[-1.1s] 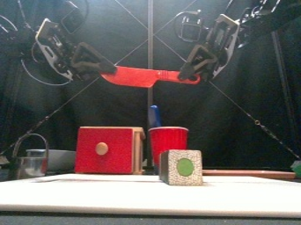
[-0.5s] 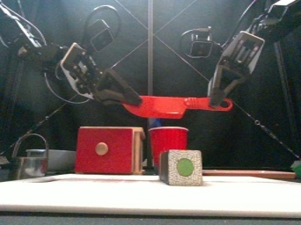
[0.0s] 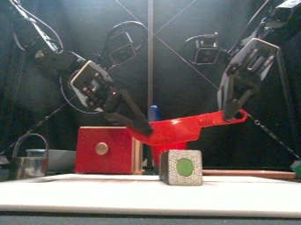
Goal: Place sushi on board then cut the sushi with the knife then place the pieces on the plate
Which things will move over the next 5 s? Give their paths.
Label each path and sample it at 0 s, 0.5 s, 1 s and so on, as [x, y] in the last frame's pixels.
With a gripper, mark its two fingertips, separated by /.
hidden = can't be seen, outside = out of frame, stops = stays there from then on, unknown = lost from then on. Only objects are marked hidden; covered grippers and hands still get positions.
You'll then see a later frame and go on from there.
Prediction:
red plastic knife: [184, 129] [184, 133] [185, 141] [186, 152] [187, 160] [182, 145] [184, 133] [185, 142] [186, 160] [187, 152] [188, 138]
left gripper: [151, 133]/[150, 129] [148, 136]/[147, 132] [148, 143]/[147, 139] [147, 152]/[147, 148] [147, 160]/[146, 156] [145, 152]/[144, 148] [145, 139]/[144, 135] [145, 146]/[145, 142] [144, 162]/[144, 158] [146, 154]/[145, 150] [147, 139]/[146, 135]
right gripper: [227, 120]/[223, 116] [230, 125]/[225, 122] [230, 136]/[225, 132] [232, 152]/[226, 147] [231, 162]/[224, 157] [225, 137]/[220, 134] [232, 124]/[225, 120] [233, 136]/[226, 132] [234, 159]/[226, 154] [237, 151]/[228, 146] [240, 135]/[231, 131]

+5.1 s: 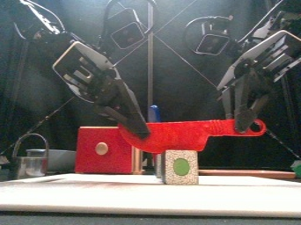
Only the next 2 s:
red plastic knife: [189, 135] [189, 134] [189, 135] [190, 148] [192, 163]
left gripper: [147, 136]/[147, 132] [147, 135]/[147, 131] [147, 137]/[147, 133] [146, 152]/[146, 148] [143, 163]/[143, 159]
right gripper: [241, 132]/[231, 127] [240, 131]/[231, 127] [240, 133]/[231, 129] [243, 146]/[233, 140] [249, 163]/[237, 155]

